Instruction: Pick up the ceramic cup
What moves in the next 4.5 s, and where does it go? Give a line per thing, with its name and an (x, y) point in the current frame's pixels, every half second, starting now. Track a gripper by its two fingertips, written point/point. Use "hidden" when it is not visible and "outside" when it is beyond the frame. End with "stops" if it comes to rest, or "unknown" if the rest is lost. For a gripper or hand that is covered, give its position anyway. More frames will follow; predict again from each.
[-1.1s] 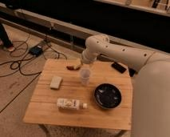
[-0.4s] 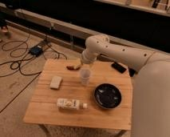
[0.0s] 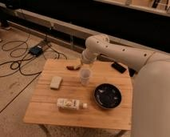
translucent plastic cup: (85, 77) (85, 77) (85, 77) (85, 77) (85, 77) (85, 76) (86, 75) (85, 72) (84, 70) (82, 67)
robot's right gripper: (74, 70)/(88, 67) (74, 70)/(88, 67) (74, 70)/(88, 67) (74, 73)/(88, 70) (73, 79)/(86, 76) (74, 80)/(84, 76) (79, 76)/(81, 76) (80, 73)/(81, 73) (78, 70)/(79, 69) (77, 69)/(78, 68)

